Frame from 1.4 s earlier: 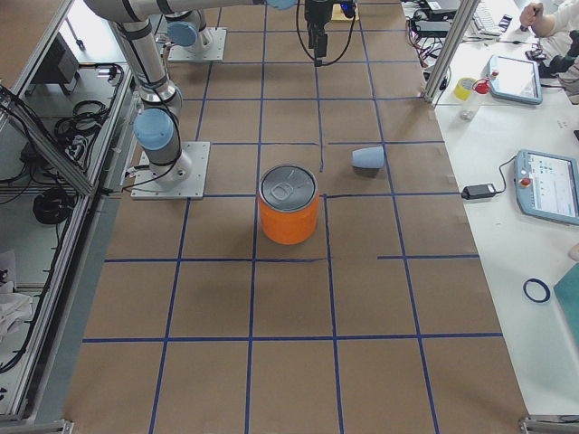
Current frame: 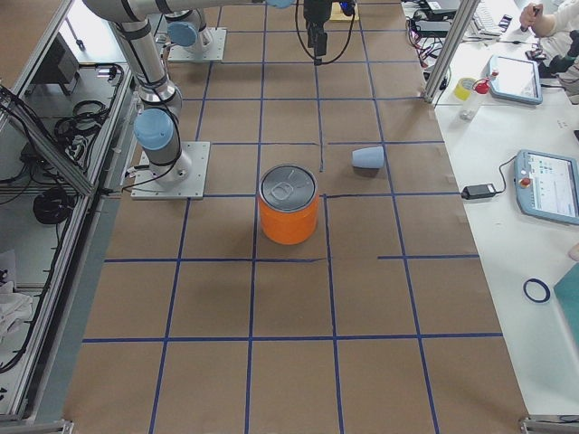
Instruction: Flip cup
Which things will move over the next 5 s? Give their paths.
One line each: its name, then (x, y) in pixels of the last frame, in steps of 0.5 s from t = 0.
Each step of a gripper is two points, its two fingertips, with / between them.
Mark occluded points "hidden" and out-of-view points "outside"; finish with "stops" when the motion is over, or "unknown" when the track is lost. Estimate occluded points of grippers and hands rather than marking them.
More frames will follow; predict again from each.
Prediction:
robot's right gripper: (311, 49)/(317, 66) (312, 49)/(318, 66) (312, 50)/(318, 66) (314, 51)/(319, 68) (328, 72)/(332, 90) (348, 96)/(351, 114) (359, 116)/(363, 134) (368, 131)/(371, 149) (370, 146)/(373, 163) (369, 150)/(371, 168) (370, 153)/(372, 171)

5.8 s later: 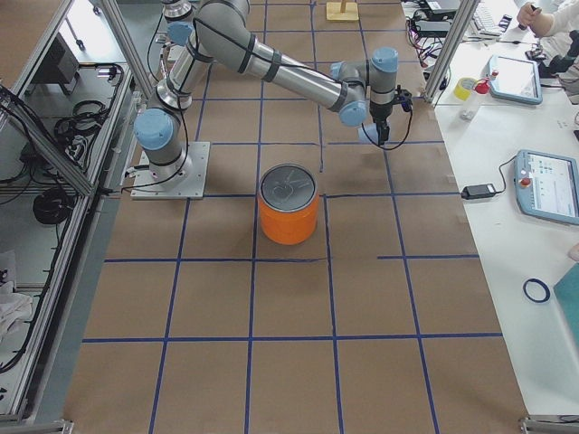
light blue cup: (373, 134) (361, 109) (349, 86) (336, 81) (325, 75) stops
robot's right gripper: (376, 132)/(381, 146) (363, 100)/(373, 111) (342, 78)/(355, 84) (326, 77)/(341, 79) (315, 77)/(332, 76) (313, 74)/(330, 72) (312, 73)/(328, 70) (312, 74)/(328, 71) (313, 73)/(329, 70) (313, 71)/(332, 68) (323, 73)/(343, 70)

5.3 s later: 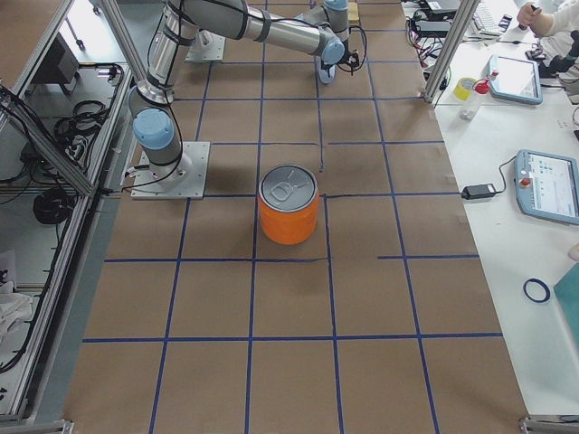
light blue cup: (326, 71) (323, 71) (321, 71) (321, 70) (321, 69) (328, 59) (336, 49) (342, 40) (344, 35) (347, 31) (349, 35)
robot's left gripper: outside outside (319, 21)/(323, 24) (326, 45)/(330, 44) (321, 60)/(325, 55) (324, 62)/(325, 60) (334, 50)/(334, 50) (346, 32)/(346, 32) (346, 26)/(346, 27) (347, 29)/(347, 30) (349, 19)/(348, 26)
robot's right gripper: (332, 79)/(353, 78) (348, 91)/(371, 96) (343, 84)/(360, 100) (332, 67)/(334, 86) (327, 61)/(327, 79) (321, 56)/(321, 74) stops

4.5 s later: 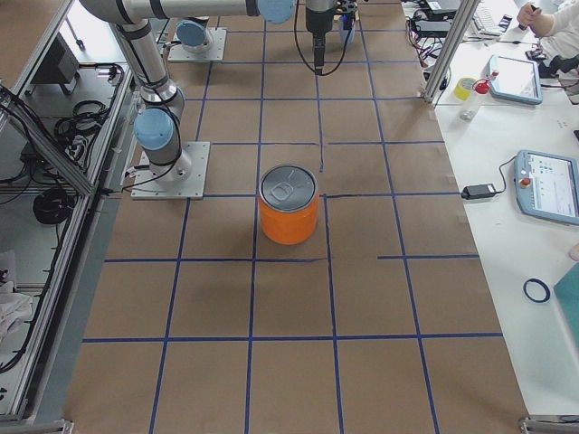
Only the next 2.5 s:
robot's left gripper: (347, 29)/(347, 30) (349, 20)/(348, 27) outside/(329, 5) outside outside outside

